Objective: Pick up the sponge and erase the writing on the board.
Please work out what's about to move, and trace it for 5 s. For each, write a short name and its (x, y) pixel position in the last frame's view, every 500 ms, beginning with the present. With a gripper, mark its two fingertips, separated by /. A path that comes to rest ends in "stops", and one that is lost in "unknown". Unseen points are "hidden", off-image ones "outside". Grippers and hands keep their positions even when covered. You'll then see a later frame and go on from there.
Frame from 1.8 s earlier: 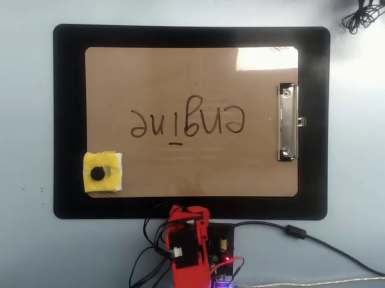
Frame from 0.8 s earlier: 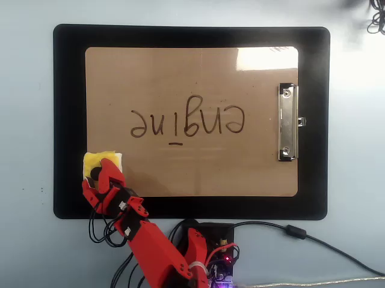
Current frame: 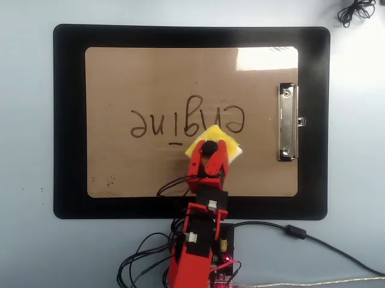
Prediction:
yellow sponge with black knob: (214, 151) (235, 143) (240, 136) (241, 129) (239, 129) (222, 145) (220, 124) (218, 125) (204, 144) (206, 135) (204, 146)
red robot gripper: (202, 141)/(221, 141) (230, 130)/(246, 135) (238, 122)/(252, 127) (241, 115)/(253, 119) (240, 114)/(250, 118) (223, 130)/(233, 134) (219, 109)/(230, 111) (217, 109)/(227, 111) (202, 128)/(213, 130) (204, 119)/(216, 121) (201, 130)/(213, 132)

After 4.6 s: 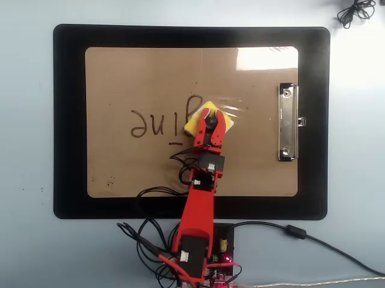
yellow sponge with black knob: (209, 125) (203, 151) (190, 154) (185, 111) (194, 109) (192, 124) (184, 147) (177, 165) (170, 157) (162, 150) (152, 142)
red robot gripper: (207, 109)/(218, 110) (200, 135)/(211, 137) (186, 138)/(198, 139) (179, 95)/(191, 96) (190, 92)/(202, 94) (187, 107)/(199, 108) (178, 131)/(190, 131) (170, 150)/(182, 149) (163, 143)/(174, 141) (152, 136)/(164, 134) (142, 130)/(154, 126)

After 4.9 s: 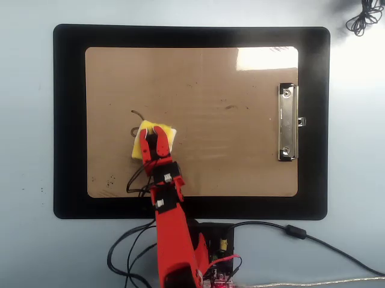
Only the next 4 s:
yellow sponge with black knob: (154, 142) (144, 142) (134, 141) (122, 146) (110, 180) (104, 181) stops
red robot gripper: (144, 130)/(156, 127) (133, 130)/(145, 126) (121, 130)/(133, 125) (107, 135)/(119, 129) (91, 171)/(104, 162) (95, 174)/(117, 161) (157, 191)/(180, 188) (179, 210)/(192, 212) (179, 210)/(192, 212)

